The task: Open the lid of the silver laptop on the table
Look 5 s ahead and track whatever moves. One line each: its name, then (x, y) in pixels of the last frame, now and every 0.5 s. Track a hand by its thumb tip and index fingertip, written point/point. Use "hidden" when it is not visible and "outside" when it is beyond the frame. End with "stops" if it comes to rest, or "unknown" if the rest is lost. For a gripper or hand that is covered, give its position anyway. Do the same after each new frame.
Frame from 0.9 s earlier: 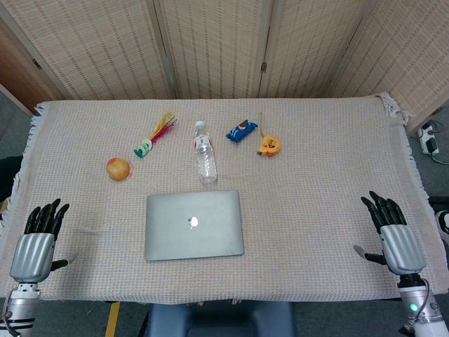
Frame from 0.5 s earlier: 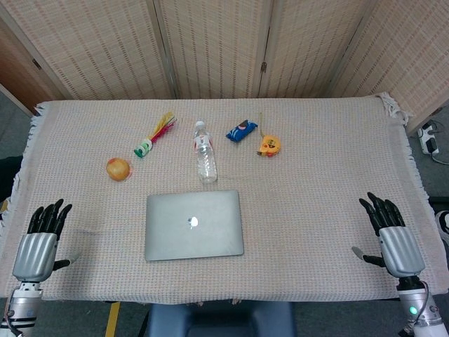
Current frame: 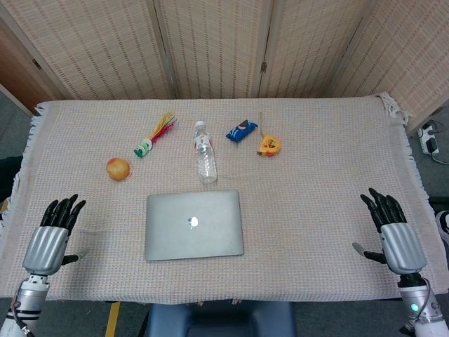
silver laptop: (194, 225) (194, 225) (194, 225) (194, 225) (194, 224) (193, 218) (192, 205) (193, 199) (196, 200) stops
clear plastic water bottle: (205, 154) (205, 154) (205, 154) (205, 154) (205, 154) (205, 154) (207, 148) (209, 145) stops
left robot hand: (88, 251)/(86, 201) (135, 243)/(152, 201) (177, 256)/(201, 220) (195, 261)/(221, 226) (196, 260)/(220, 225) (194, 251)/(214, 221) (189, 232)/(203, 204) (189, 208)/(202, 184) (198, 200)/(212, 174) (202, 198)/(216, 171) (203, 198)/(217, 171)
right robot hand: (353, 244)/(361, 194) (351, 241)/(359, 192) (352, 241)/(359, 192) (353, 241)/(361, 193) (353, 242)/(360, 193) (350, 242)/(357, 193) (342, 249)/(345, 200) (319, 252)/(311, 214) (276, 256)/(258, 231) (250, 252)/(229, 233) (238, 249)/(217, 231)

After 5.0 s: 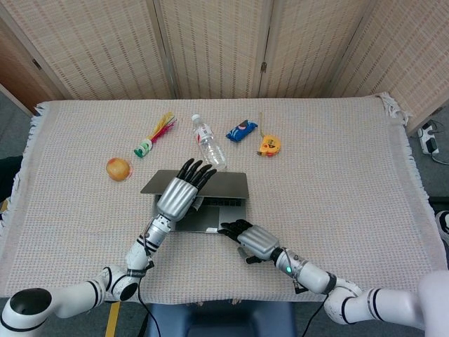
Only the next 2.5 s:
silver laptop: (197, 200) (196, 197) (199, 187) (197, 180) (199, 184) (199, 184)
left robot hand: (203, 198)/(217, 171) (194, 185)/(203, 151) (169, 150)/(168, 111) (145, 136)/(135, 98) (130, 154)/(122, 116) (95, 195)/(88, 155)
right robot hand: (238, 249)/(217, 231) (236, 248)/(215, 232) (235, 246)/(215, 230) (236, 245)/(215, 229) (248, 231)/(229, 211) (320, 216)/(304, 190)

